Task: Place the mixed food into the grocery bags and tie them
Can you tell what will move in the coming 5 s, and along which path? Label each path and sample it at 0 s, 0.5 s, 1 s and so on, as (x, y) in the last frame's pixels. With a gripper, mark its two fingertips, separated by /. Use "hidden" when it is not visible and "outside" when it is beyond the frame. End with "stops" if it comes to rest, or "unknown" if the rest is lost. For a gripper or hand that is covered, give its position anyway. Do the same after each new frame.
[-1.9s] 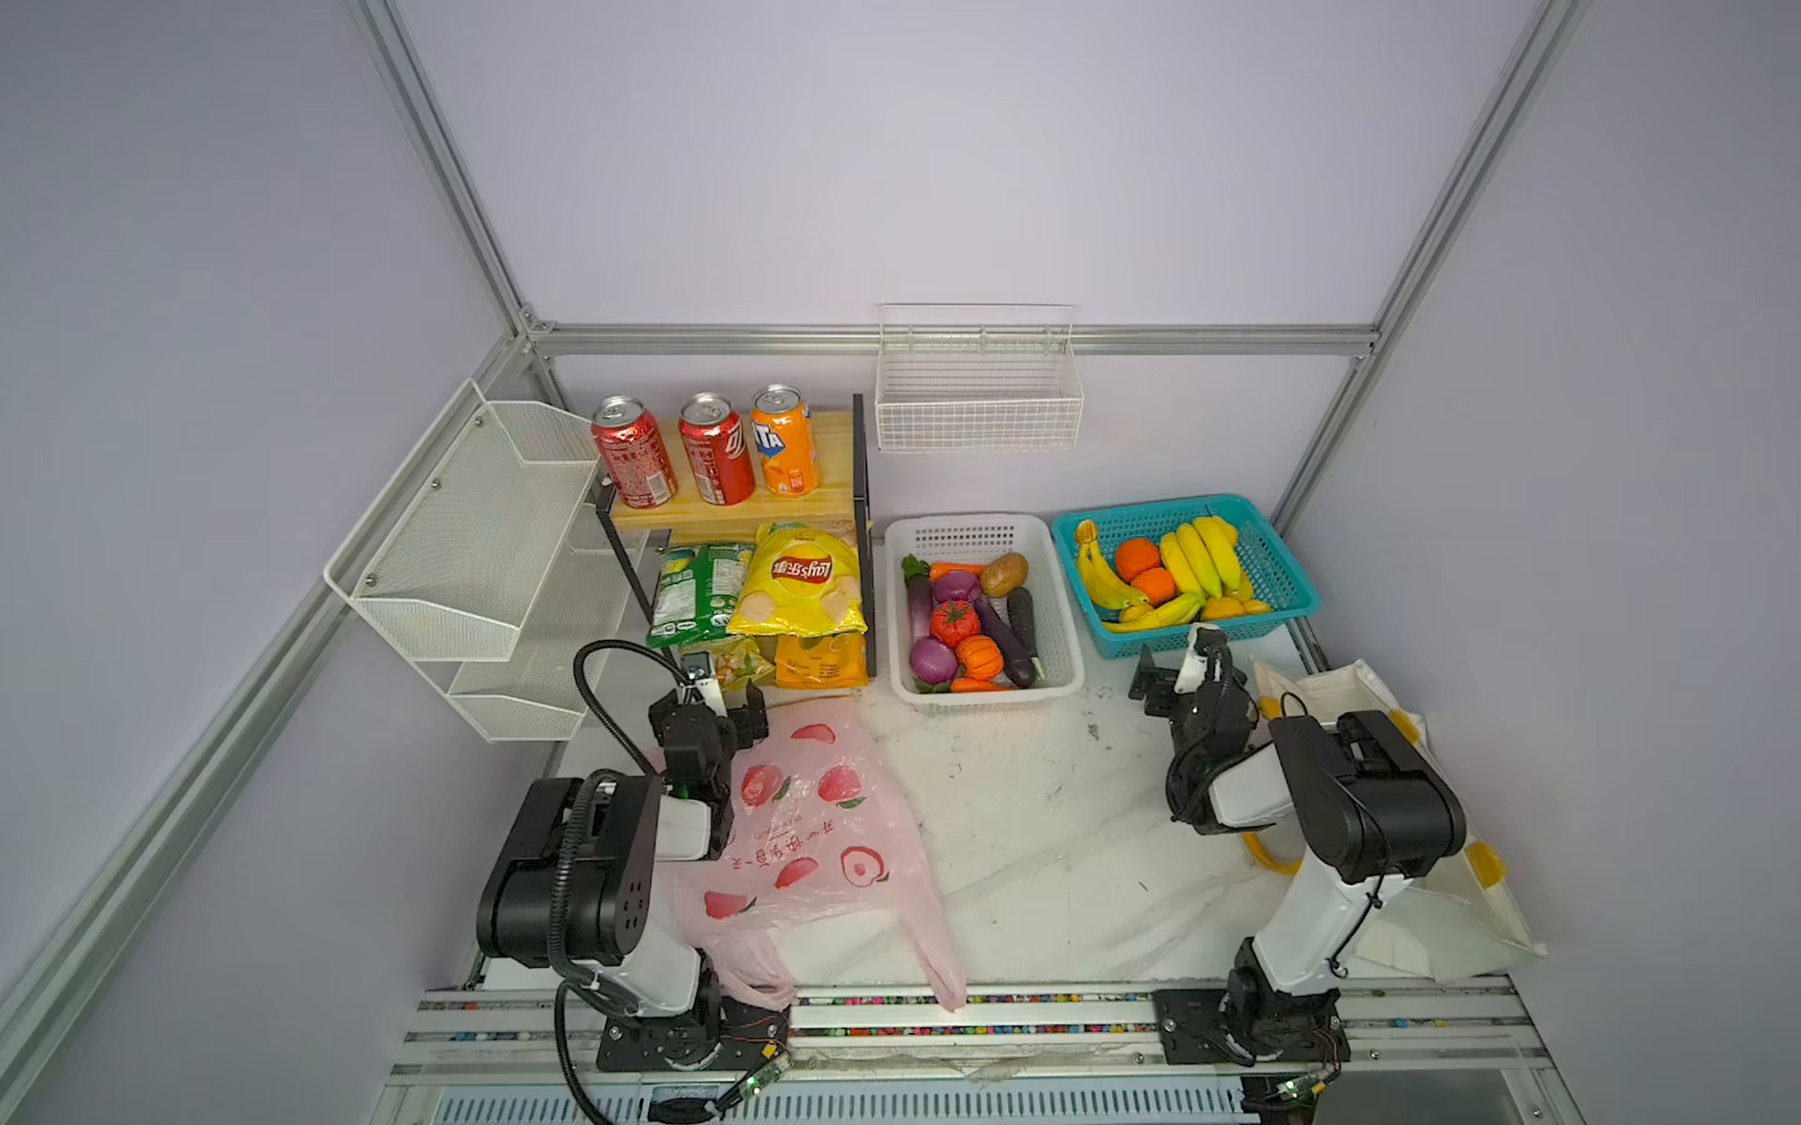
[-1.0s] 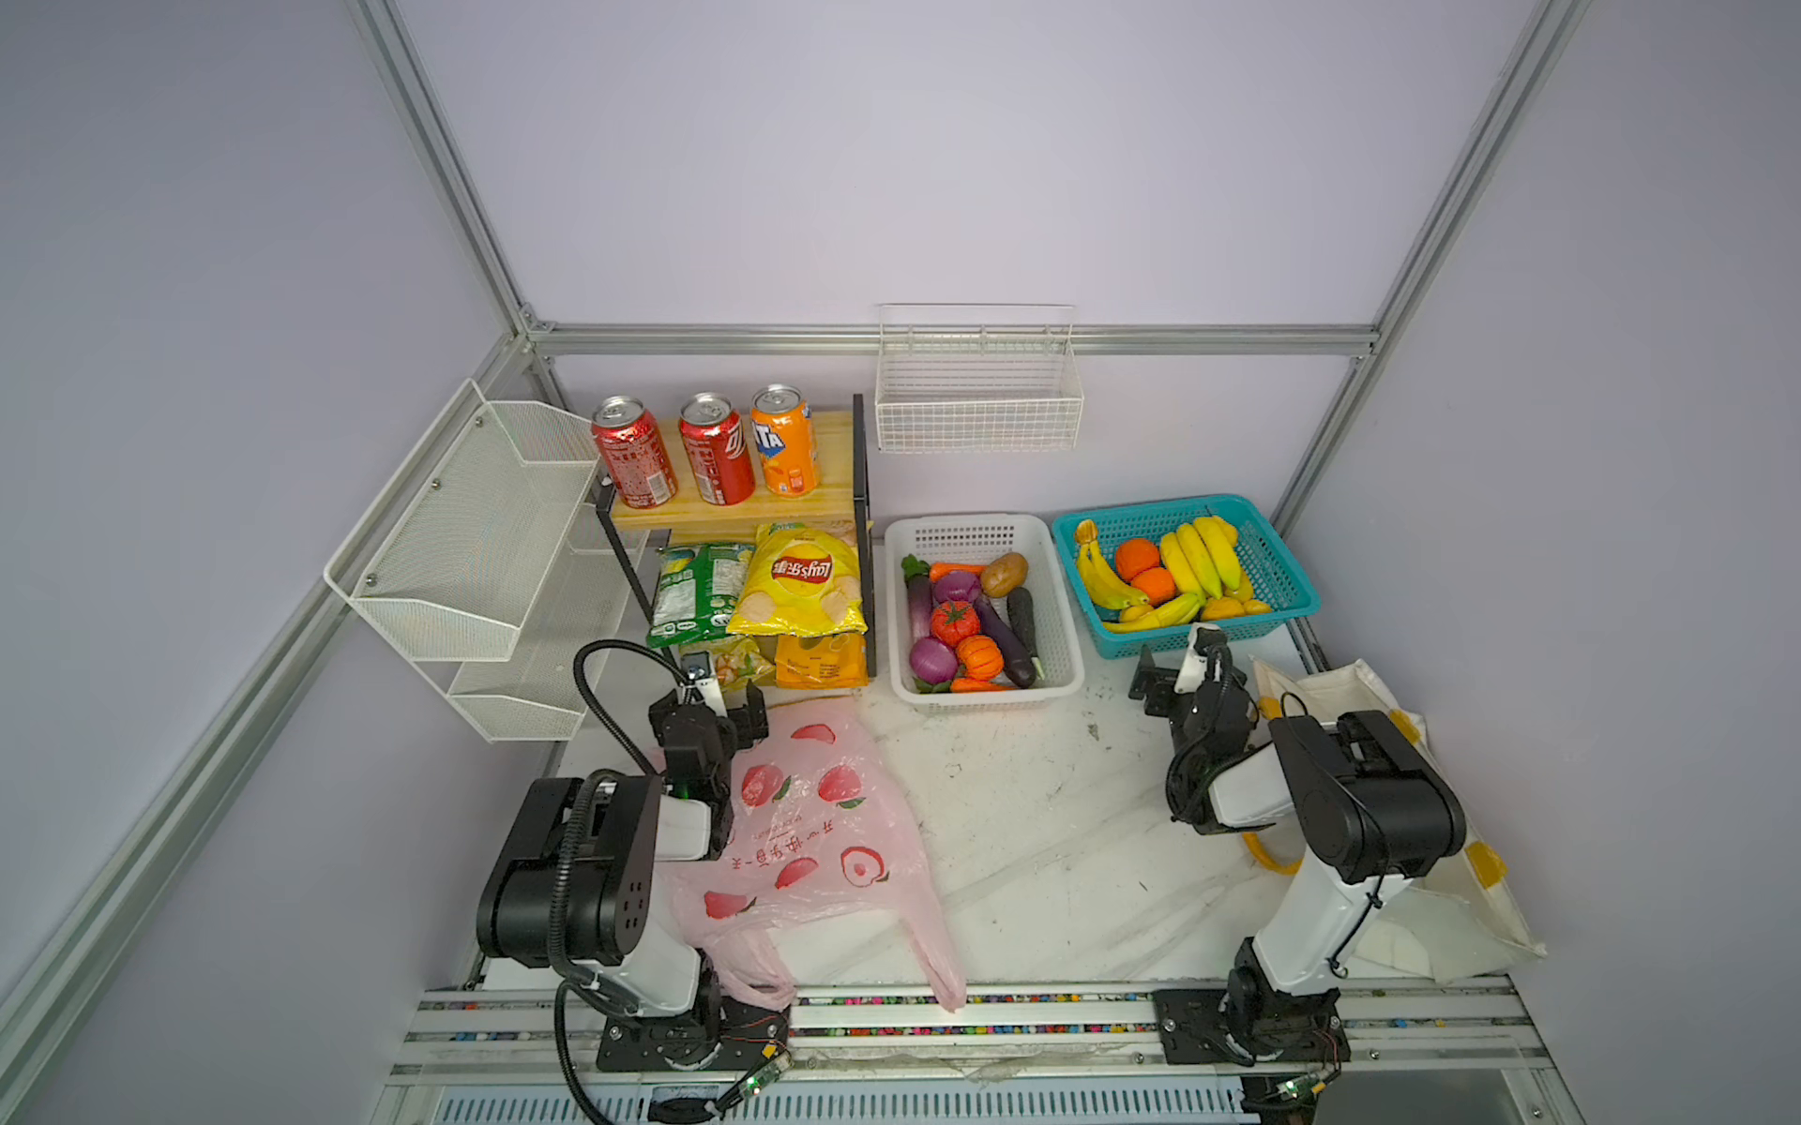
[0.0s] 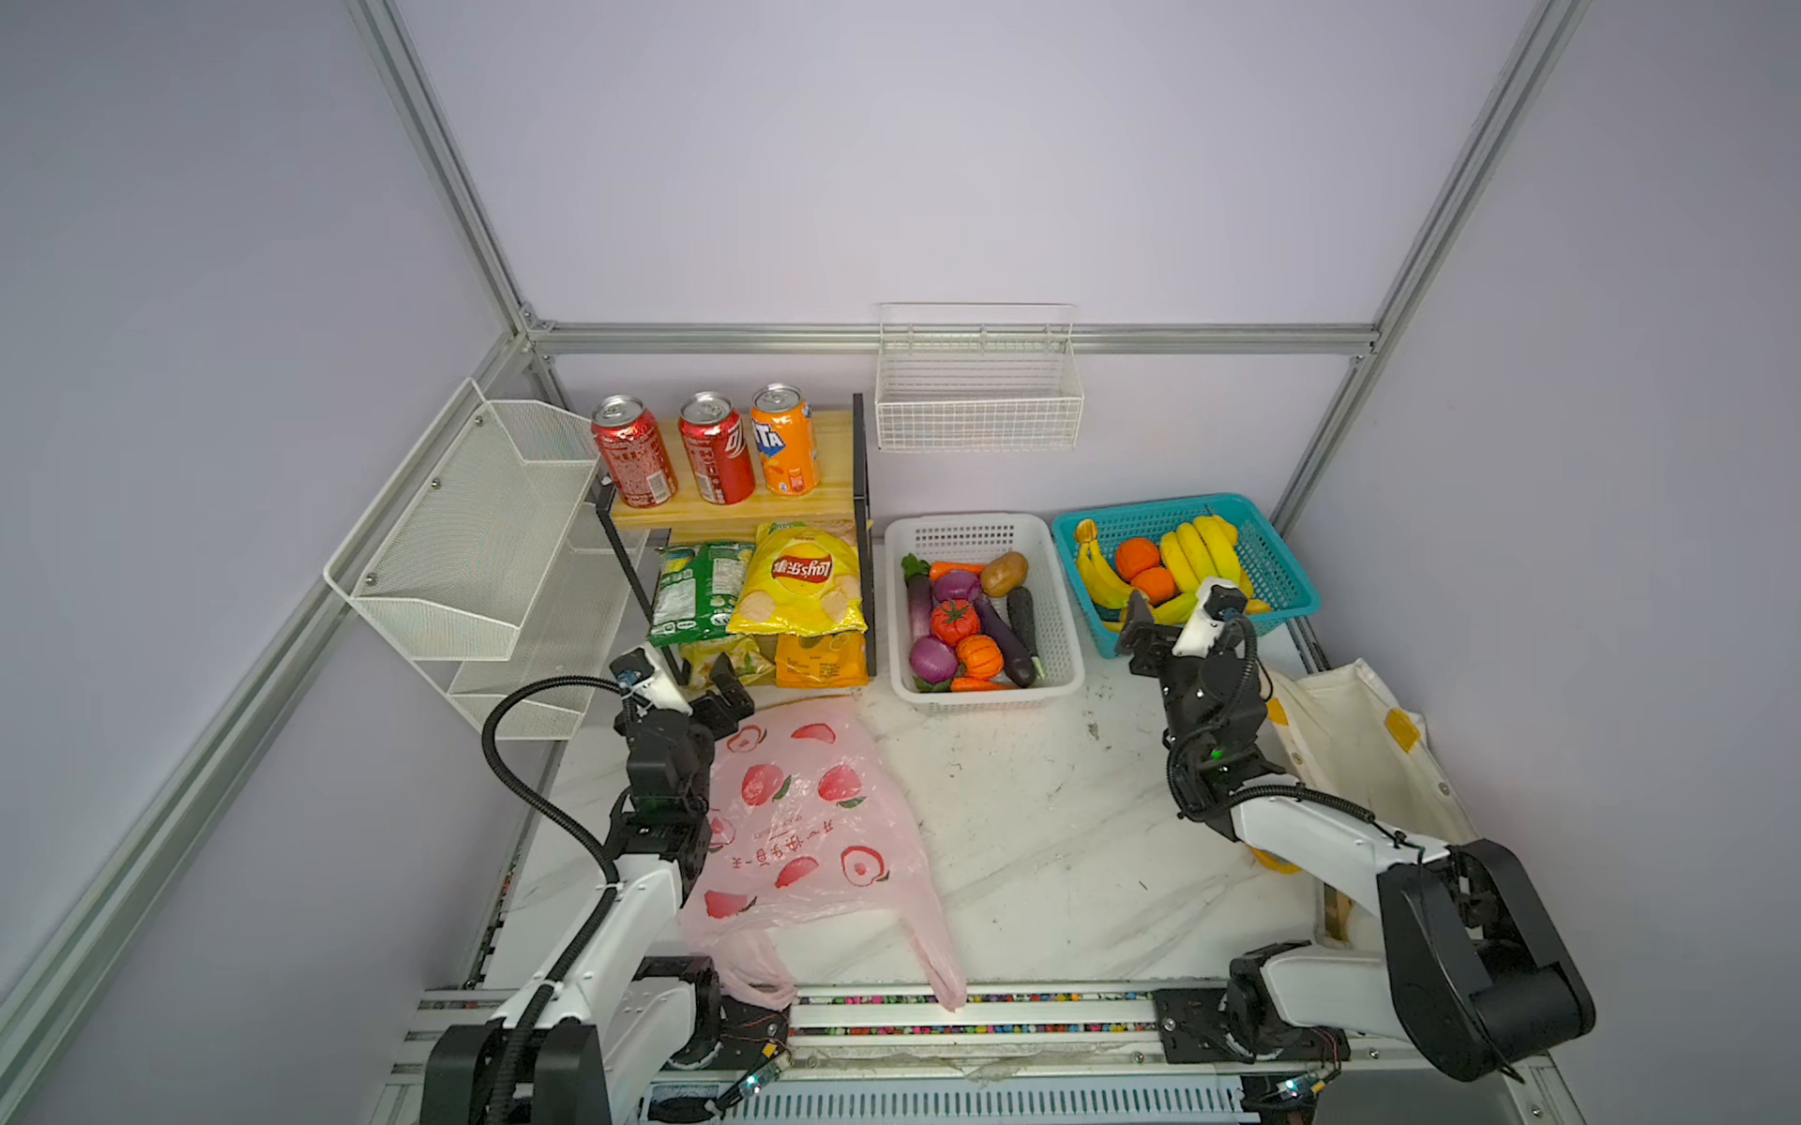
cream tote bag with yellow handles: (1385, 827) (1385, 827) (1385, 827) (1343, 806) (1292, 780) (1211, 778) (1088, 812) (1064, 818) (1066, 812) (1064, 810) (1050, 810)
robot's left gripper: (659, 686)/(727, 658) (813, 700)/(874, 695) (863, 739)/(922, 745) (866, 731)/(924, 739) (859, 730)/(918, 737) (841, 730)/(906, 734) (845, 691)/(913, 694) (833, 684)/(903, 687) (915, 664)/(981, 696) (948, 699)/(994, 729) (958, 692)/(963, 694)
robot's right gripper: (1131, 595)/(1193, 604) (1138, 584)/(1212, 599) (1234, 667)/(1293, 681) (1260, 694)/(1303, 700) (1250, 675)/(1257, 677) (1144, 702)/(1149, 702) (1001, 747)/(1004, 744) (950, 730)/(982, 706) (1033, 681)/(1087, 662) (1036, 716)/(1080, 700) (1030, 724)/(1070, 705)

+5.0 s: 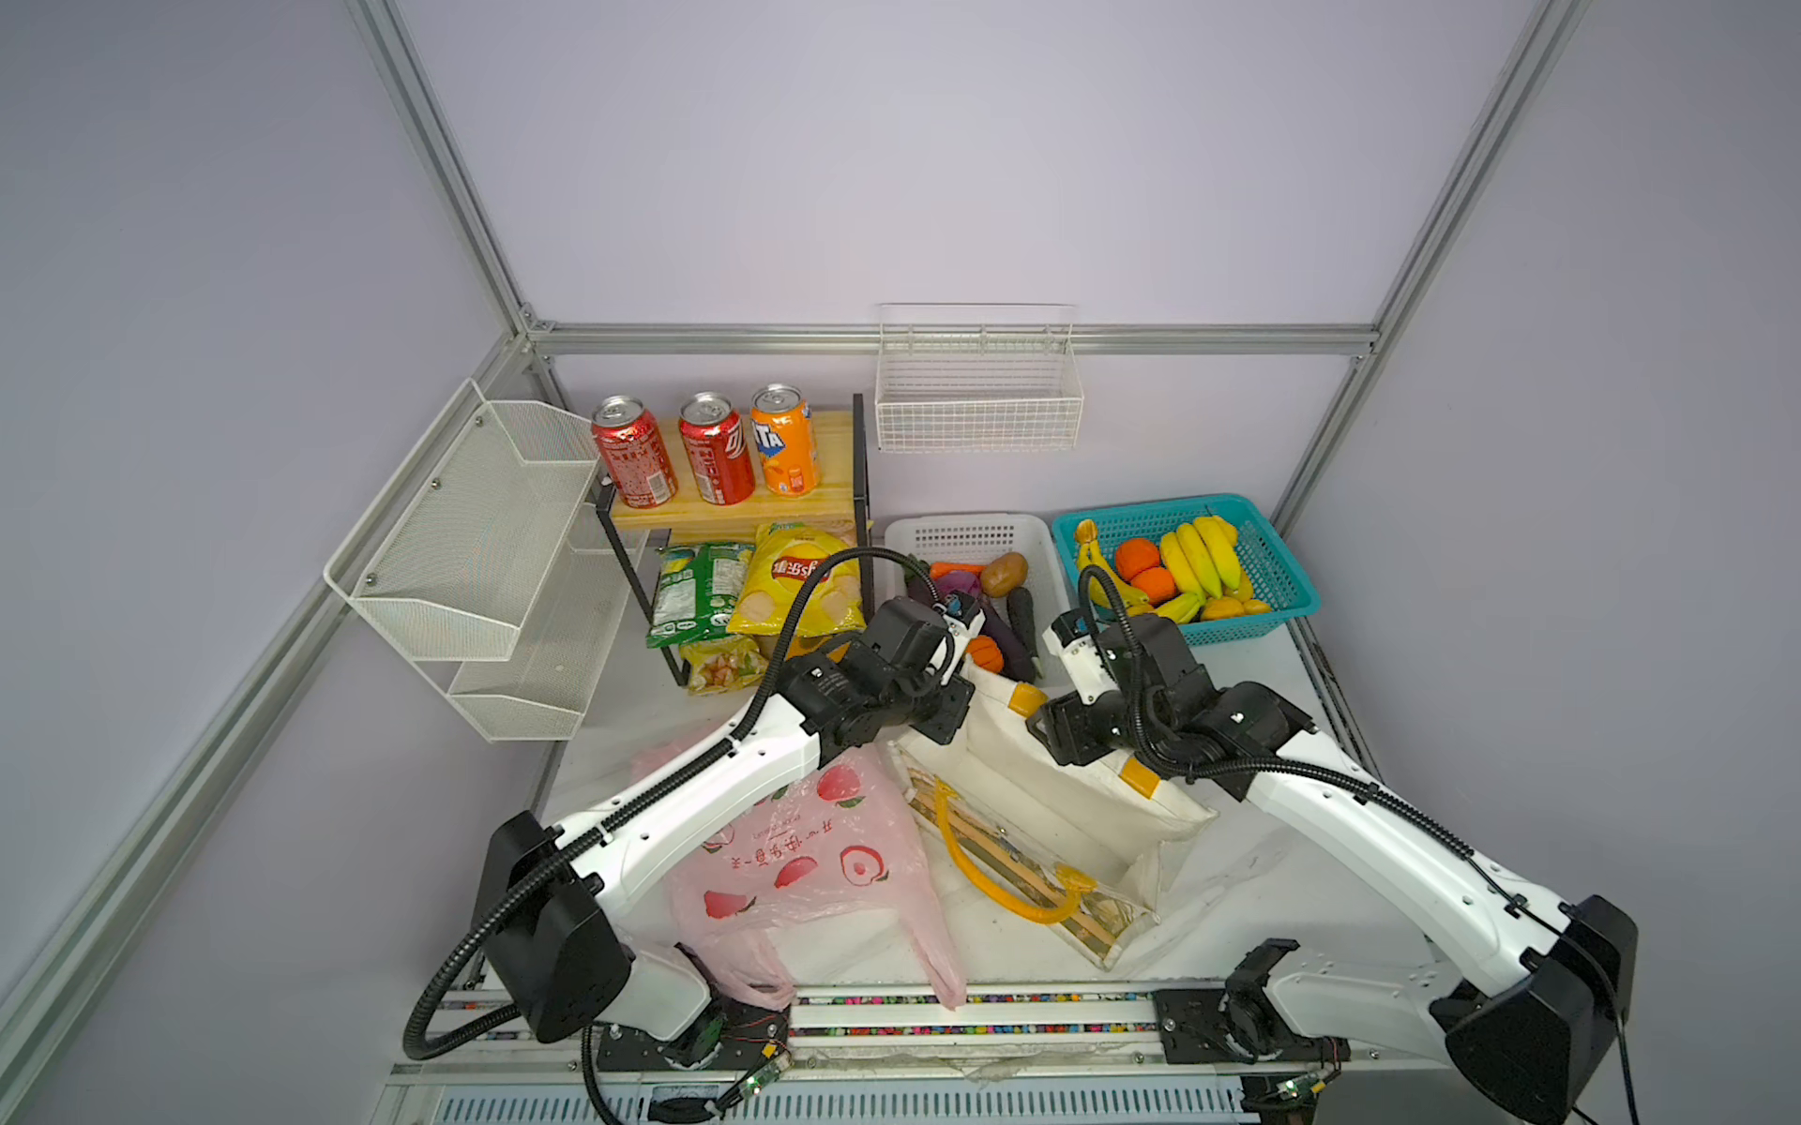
yellow Lay's chip bag: (799, 582) (799, 582) (799, 582) (799, 582) (799, 582) (799, 582) (800, 582) (802, 581) (804, 580) (809, 611) (815, 663)
robot's left gripper: (958, 692)/(963, 694) (951, 689)/(953, 690) (947, 687)/(949, 688) (917, 675)/(962, 697) (756, 616)/(814, 608) (719, 619)/(759, 589) (721, 619)/(760, 588) (742, 610)/(764, 592) (759, 604)/(762, 601) (776, 588)/(777, 587) (786, 620)/(787, 619)
robot's right gripper: (1030, 724)/(1070, 705) (1028, 724)/(1055, 710) (1063, 701)/(1067, 699) (1060, 697)/(1064, 695) (1046, 693)/(1050, 691) (1043, 692)/(1046, 690) (1043, 693)/(1046, 692) (1043, 693)/(1046, 691) stops

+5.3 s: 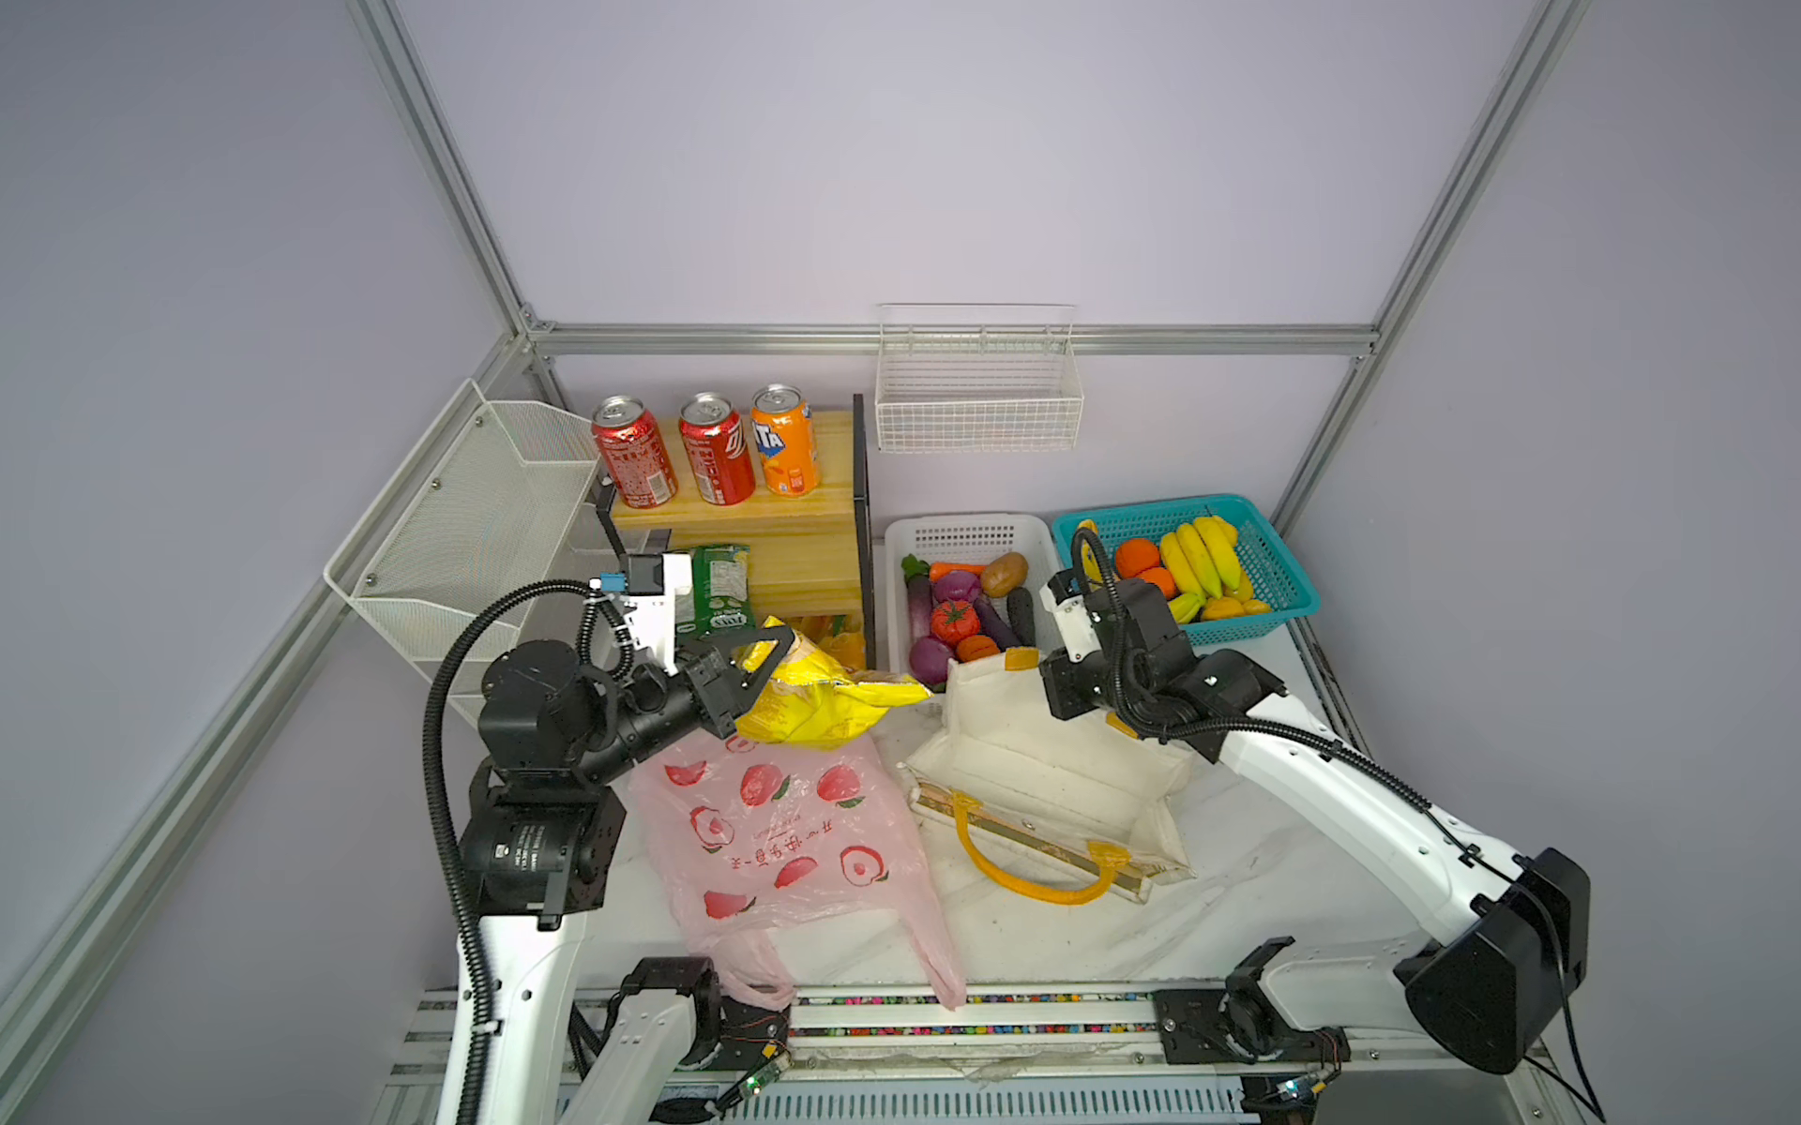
yellow Lay's chip bag: (819, 695) (923, 708) (1047, 717) (1075, 765) (1075, 792) (1047, 785) (1033, 776) (1027, 793) stops
robot's left gripper: (791, 630)/(792, 631) (940, 637)/(941, 638) (1027, 663)/(1028, 663) (1083, 726)/(1083, 727) (1044, 752)/(1045, 752) (1001, 762)/(1010, 762) (939, 706)/(985, 719) (718, 542)/(796, 550) (576, 465)/(655, 454) (579, 451)/(653, 438) (595, 439)/(667, 427)

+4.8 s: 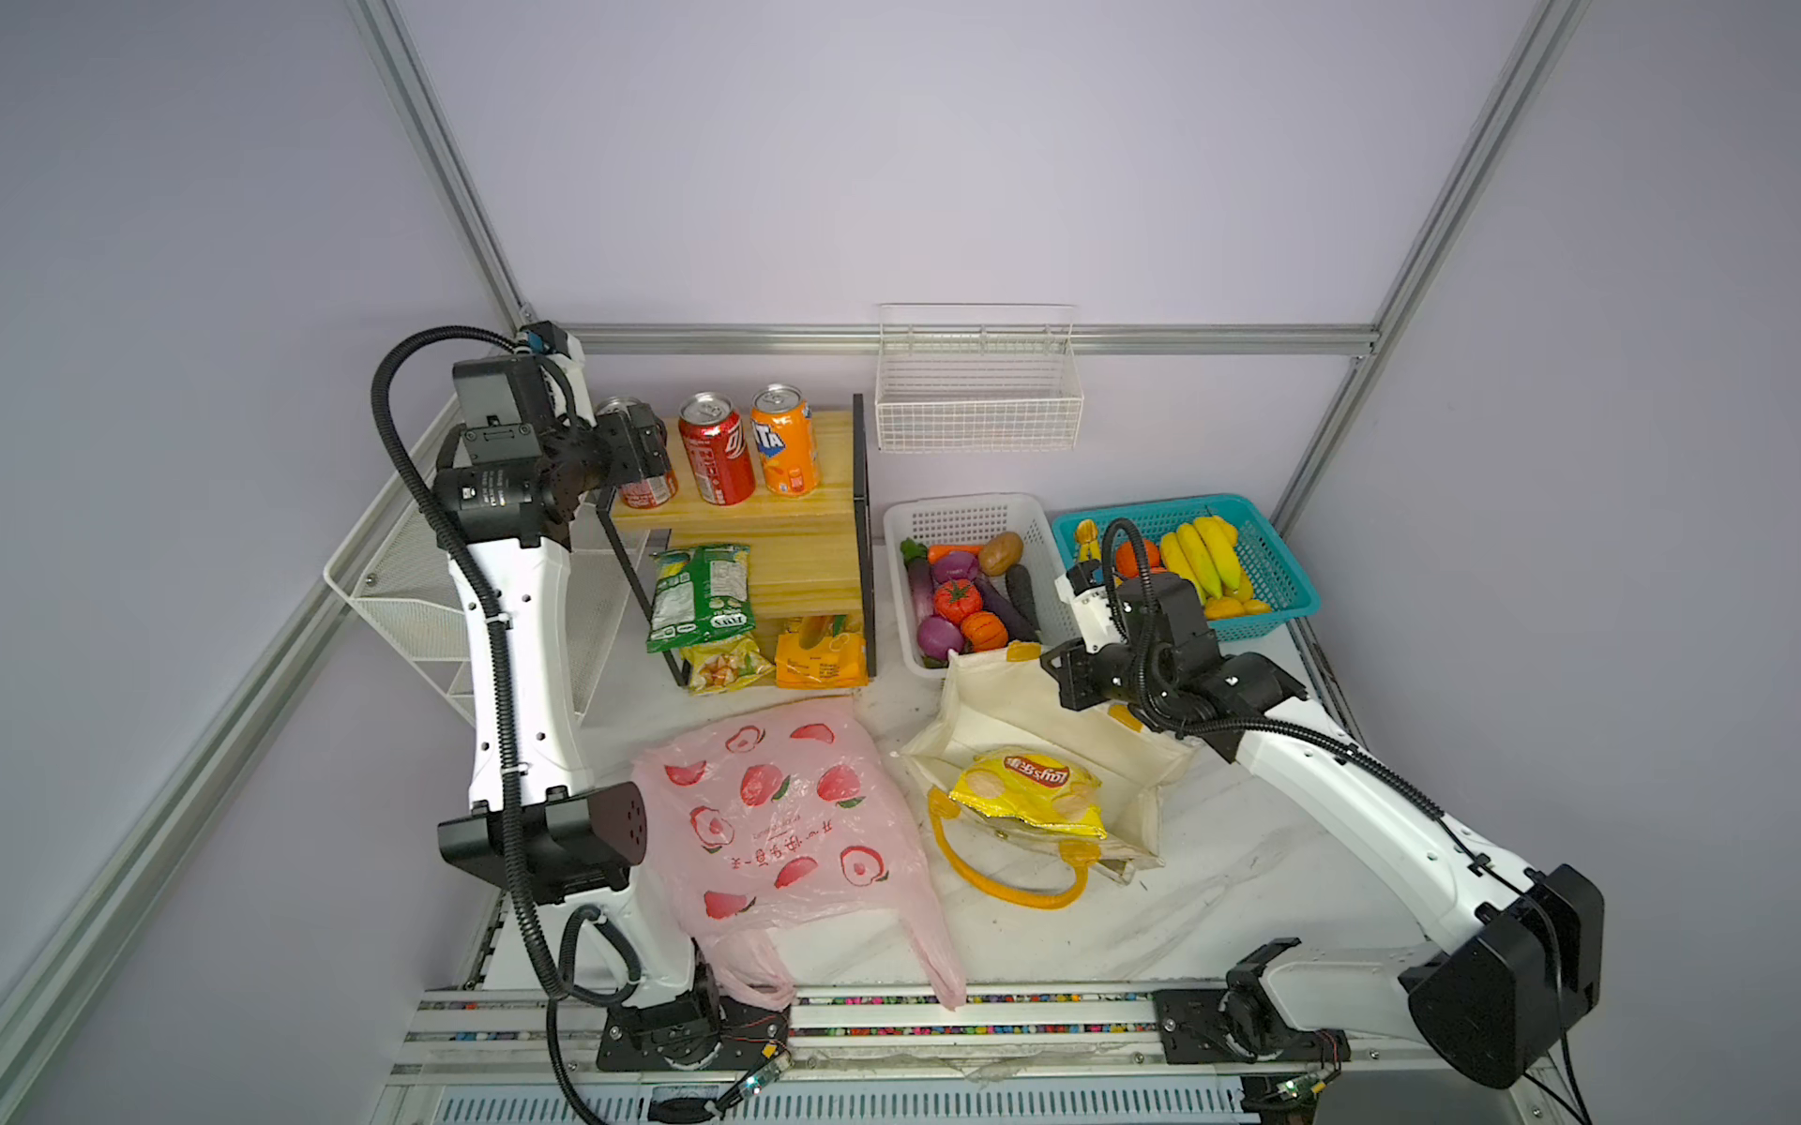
red soda can: (633, 453) (633, 453) (635, 451) (621, 485) (714, 596) (966, 692) (1055, 745) (1083, 776) (1083, 771) (1067, 757) (1059, 754)
robot's left gripper: (588, 440)/(664, 428) (605, 435)/(669, 425) (612, 427)/(663, 419) (572, 430)/(632, 419) (706, 572)/(757, 571) (994, 657)/(1035, 684) (1061, 709)/(1090, 748) (1104, 748)/(1121, 795) (1103, 739)/(1119, 787) (1084, 709)/(1101, 756) (1076, 714)/(1093, 761)

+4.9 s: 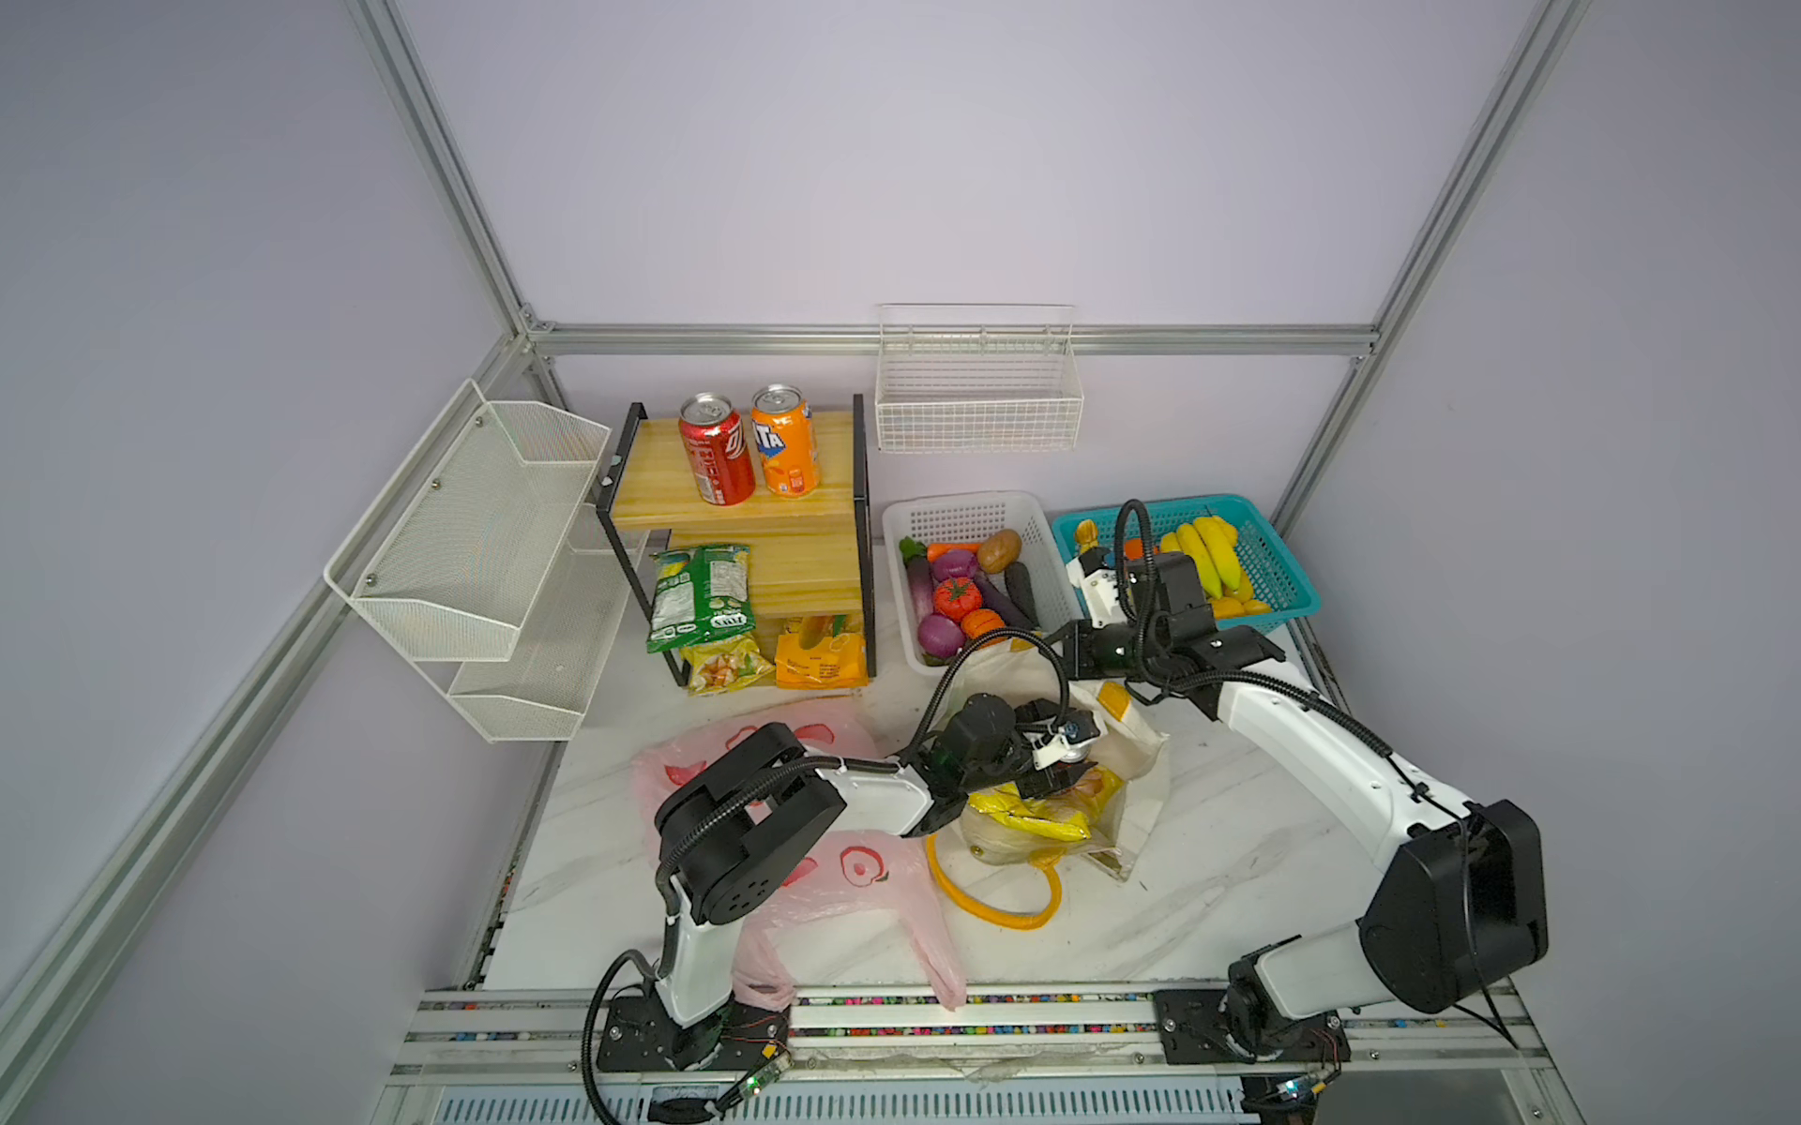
yellow Lay's chip bag: (1036, 804) (1036, 802) (1041, 796) (1041, 790) (1041, 787) (1039, 787) (1006, 789) (962, 778) (963, 768) (970, 766) (1015, 762)
red soda can: (1058, 754) (1061, 754) (1067, 748) (1067, 744) (1067, 742) (1065, 746) (1054, 762) (1044, 760) (1048, 762) (1058, 759) (1095, 768)
robot's left gripper: (1076, 714)/(1092, 760) (1076, 703)/(1099, 762) (1072, 697)/(1095, 762) (1046, 736)/(1059, 814) (1021, 822)/(1014, 869) (1027, 842)/(1027, 845) (1033, 801)/(1033, 803) (1008, 778)/(1009, 780) (1012, 744)/(1013, 746) (1014, 745)/(1015, 747) (1049, 760)/(1049, 762)
robot's right gripper: (1043, 646)/(1045, 646) (1045, 644)/(1048, 644) (1048, 642)/(1051, 642) (1052, 640)/(1054, 640) (1052, 640)/(1055, 640) (1052, 640)/(1055, 640) (1052, 644)/(1055, 644) (1036, 645)/(1039, 645) (996, 654)/(999, 653) (991, 652)/(994, 651) (1084, 650)/(1087, 649)

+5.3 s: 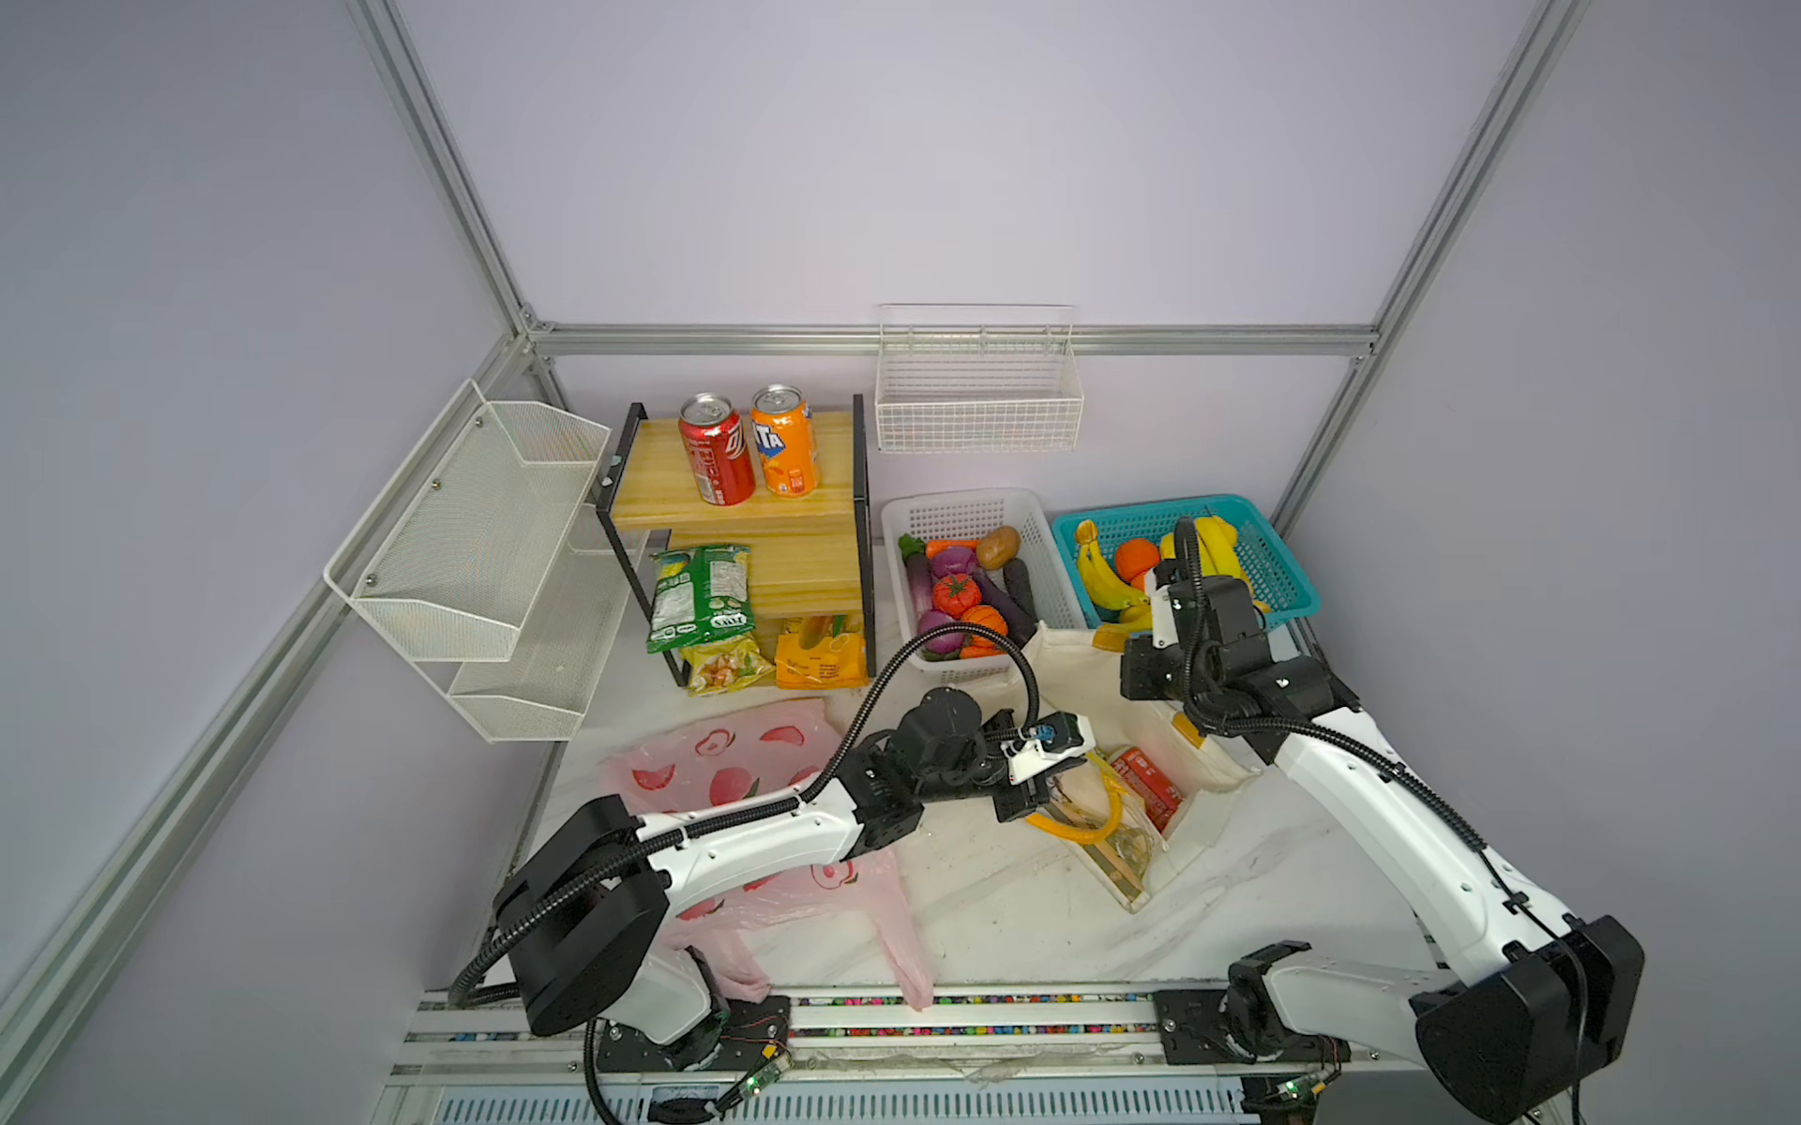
cream tote bag with yellow handles: (1117, 757) (1114, 754) (1168, 750) (1216, 745) (1242, 736) stops
yellow Lay's chip bag: (1078, 757) (1078, 757) (1133, 748) (1181, 739) (1205, 728) stops
red soda can: (1143, 785) (1137, 787) (1184, 783) (1230, 777) (1264, 771) stops
pink peach-print plastic bag: (757, 835) (757, 835) (757, 835) (757, 835) (757, 835) (757, 835) (757, 835) (757, 835) (767, 835) (799, 830) (841, 818)
robot's left gripper: (1082, 756)/(1083, 758) (1070, 738)/(1070, 740) (1115, 727)/(1115, 729) (1153, 699)/(1163, 737) (1127, 624)/(1154, 680) (940, 630)/(994, 655) (805, 780)/(862, 779) (757, 800)/(816, 785) (753, 794)/(813, 786) (844, 758)/(890, 797) (899, 785)/(951, 837)
robot's right gripper: (1130, 654)/(1134, 654) (1126, 656)/(1130, 656) (1198, 652)/(1202, 653) (1295, 652)/(1299, 653) (1331, 644)/(1340, 646) (1289, 561)/(1350, 575) (1010, 608)/(1069, 588) (899, 821)/(936, 784) (884, 945)/(897, 931) (942, 772)/(943, 772) (950, 770)/(952, 770)

